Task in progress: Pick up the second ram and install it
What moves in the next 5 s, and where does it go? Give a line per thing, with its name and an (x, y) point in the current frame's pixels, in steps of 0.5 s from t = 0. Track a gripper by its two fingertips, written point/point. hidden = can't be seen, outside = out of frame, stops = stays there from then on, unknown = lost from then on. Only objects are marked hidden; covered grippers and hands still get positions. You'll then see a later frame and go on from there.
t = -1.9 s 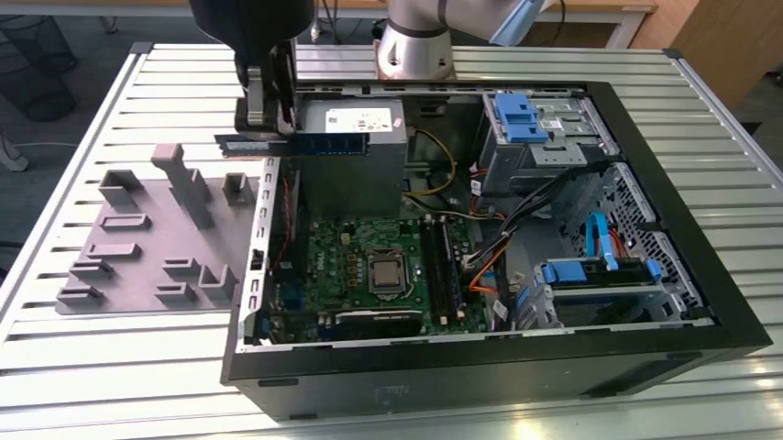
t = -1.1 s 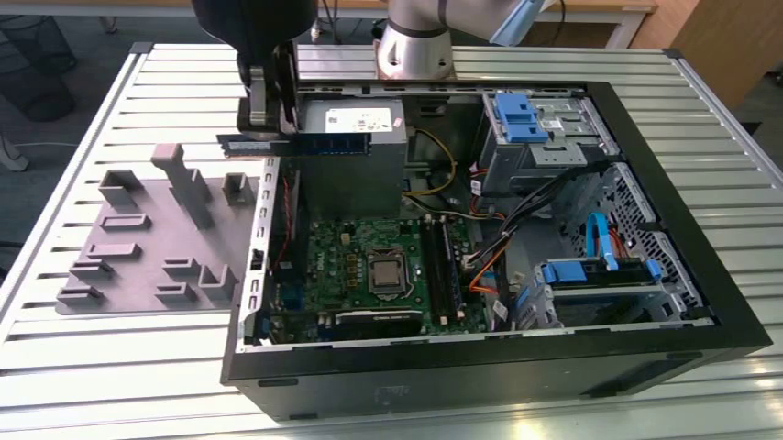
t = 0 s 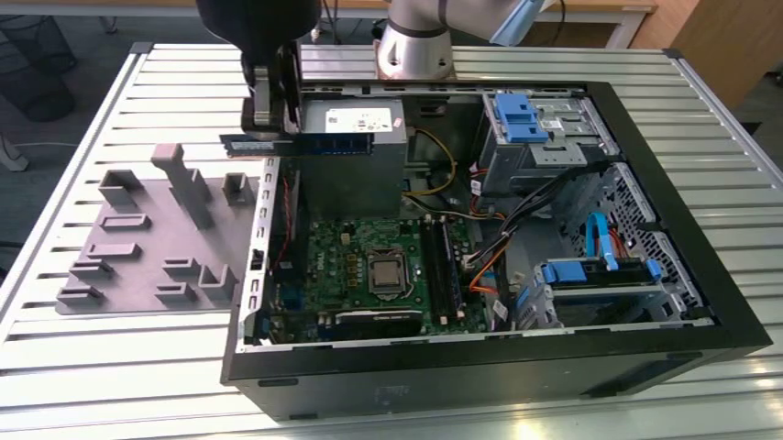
blue RAM stick: (297, 145) (299, 145) (300, 145) (301, 145) (303, 145) (307, 145) (311, 145) (316, 144) (320, 144) (323, 144) (327, 144)
gripper: (293, 159)/(292, 163) (294, 159)/(294, 162) (295, 159)/(295, 162) (296, 159)/(296, 162) (298, 159)/(297, 162) (301, 159)/(300, 162) (306, 159)/(306, 162) (311, 159)/(310, 162) (315, 159)/(314, 162) (318, 159)/(318, 162) (322, 159)/(322, 162)

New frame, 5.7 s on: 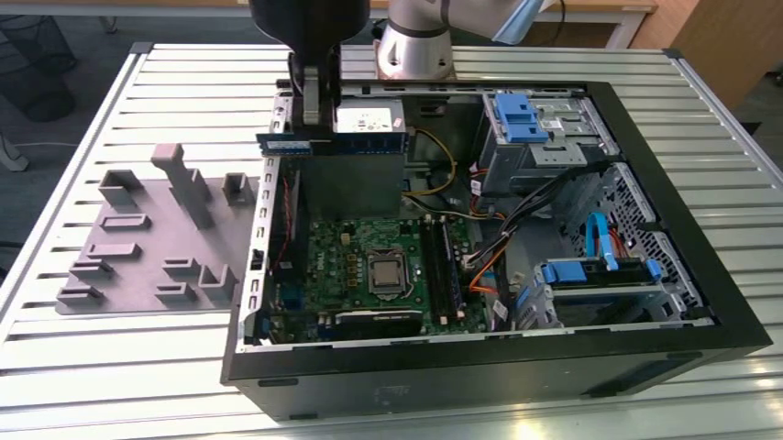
blue RAM stick: (333, 144) (335, 144) (336, 144) (336, 144) (340, 144) (344, 144) (350, 144) (355, 144) (363, 144) (373, 144) (382, 144)
gripper: (325, 159)/(325, 162) (328, 159)/(328, 162) (330, 158)/(329, 162) (330, 158)/(330, 162) (331, 158)/(331, 162) (337, 158)/(337, 162) (342, 158)/(342, 161) (348, 158)/(348, 161) (352, 158)/(352, 161) (360, 158)/(360, 161) (369, 159)/(370, 162)

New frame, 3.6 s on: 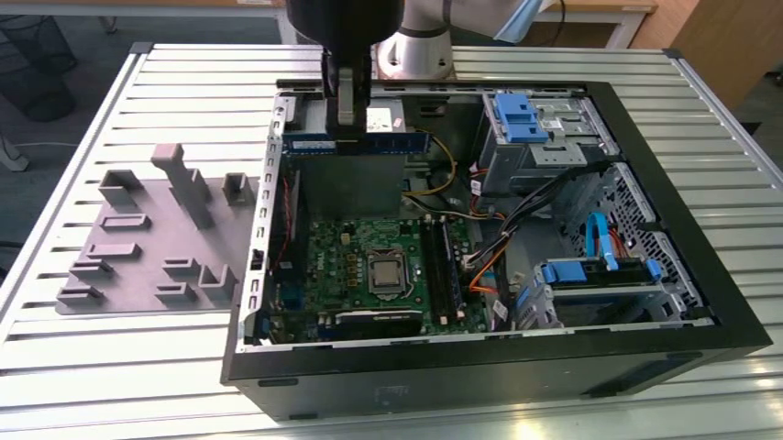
blue RAM stick: (356, 144) (365, 144) (375, 144) (384, 144) (393, 144) (402, 144) (410, 144) (418, 144) (426, 144) (431, 144) (437, 144)
gripper: (348, 158)/(348, 161) (354, 158)/(354, 161) (362, 158)/(362, 161) (372, 158)/(372, 162) (383, 158)/(383, 161) (394, 158)/(394, 161) (398, 158)/(399, 161) (403, 158)/(403, 161) (416, 158)/(416, 161) (427, 158)/(427, 161) (436, 158)/(436, 161)

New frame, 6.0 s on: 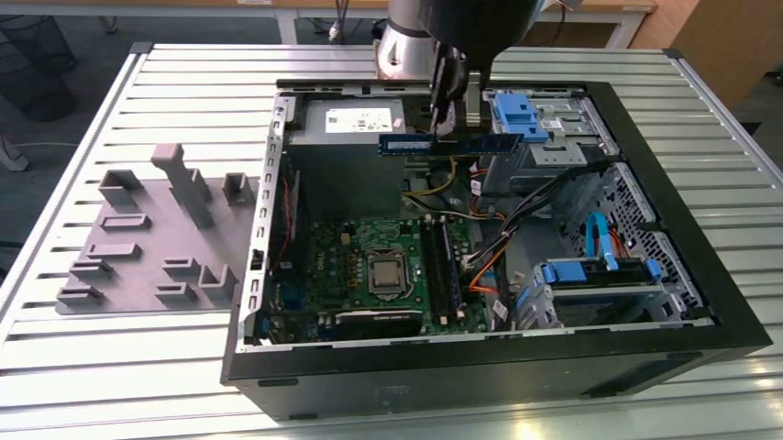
blue RAM stick: (449, 144) (450, 145) (451, 146) (452, 147) (452, 149) (453, 151) (454, 153) (454, 155) (454, 156) stops

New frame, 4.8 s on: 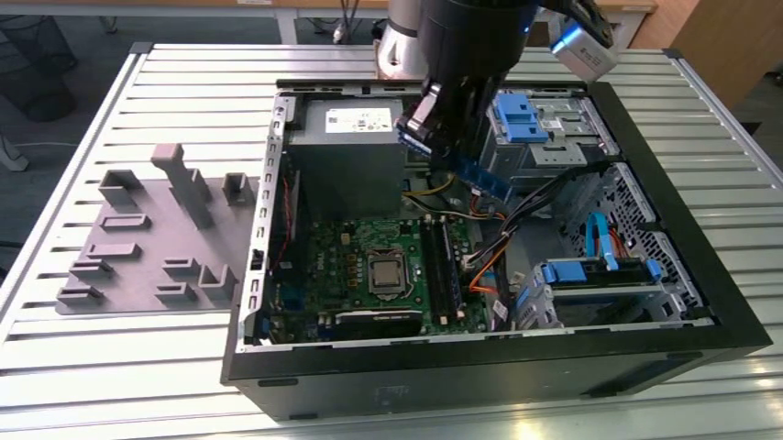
blue RAM stick: (455, 160) (455, 162) (455, 164) (455, 166) (456, 168) (456, 170) stops

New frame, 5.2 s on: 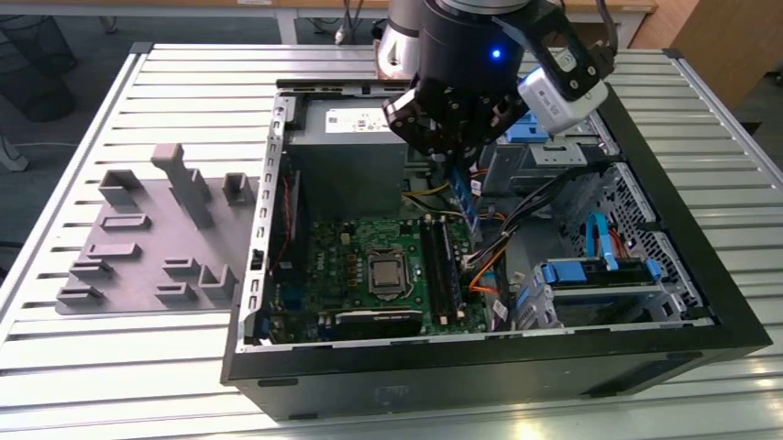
blue RAM stick: (456, 176) (455, 181) (453, 188) (450, 195) (447, 200) (446, 202) (444, 207) (443, 213) (442, 218) (442, 223) (442, 229)
gripper: (448, 179)/(445, 180) (448, 182)/(445, 183) (448, 188)/(444, 188) (446, 193)/(443, 194) (445, 196)/(441, 197) (443, 197)/(439, 198) (439, 201)/(435, 202) (437, 206)/(434, 206) (438, 210)/(435, 210) (439, 214)/(436, 214) (438, 219)/(435, 219)

